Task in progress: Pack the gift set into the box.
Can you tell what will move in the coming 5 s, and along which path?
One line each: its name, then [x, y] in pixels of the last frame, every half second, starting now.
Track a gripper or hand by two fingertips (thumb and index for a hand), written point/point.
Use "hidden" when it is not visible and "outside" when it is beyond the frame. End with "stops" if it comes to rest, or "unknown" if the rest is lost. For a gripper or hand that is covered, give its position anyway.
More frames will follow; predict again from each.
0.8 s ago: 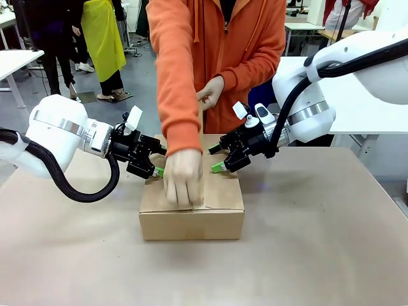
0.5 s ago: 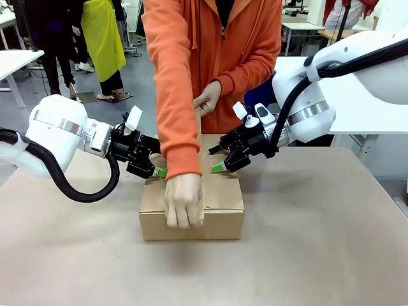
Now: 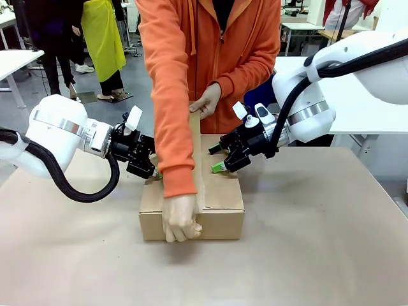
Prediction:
hand on the left: [201, 228]/[194, 237] [219, 221]/[200, 227] [222, 198]/[203, 226] [212, 166]/[201, 199] [210, 145]/[200, 175] [208, 124]/[199, 151] [202, 118]/[194, 140] [193, 122]/[186, 137] [187, 125]/[180, 135] outside outside
hand on the right: [190, 109]/[196, 115] [189, 110]/[196, 116] [188, 110]/[196, 117] [188, 111]/[195, 118] [192, 115]/[197, 123] [195, 119]/[199, 128] [204, 124]/[207, 132] [217, 129]/[220, 136] [228, 135]/[232, 142] [232, 142]/[238, 149] [232, 143]/[237, 149]
robot's left gripper: [168, 175]/[172, 155] [168, 175]/[172, 154] [168, 175]/[172, 154] [168, 175]/[172, 154] [168, 175]/[172, 155] [168, 175]/[172, 155] [168, 175]/[172, 155] [168, 175]/[172, 155] [167, 174]/[172, 154] [85, 140]/[90, 116] [67, 139]/[72, 117]
robot's right gripper: [210, 153]/[213, 169] [211, 153]/[213, 169] [211, 153]/[213, 169] [210, 153]/[213, 169] [211, 153]/[213, 169] [211, 154]/[213, 169] [211, 153]/[213, 169] [211, 153]/[213, 168] [211, 152]/[214, 167] [287, 114]/[289, 127] [304, 115]/[305, 127]

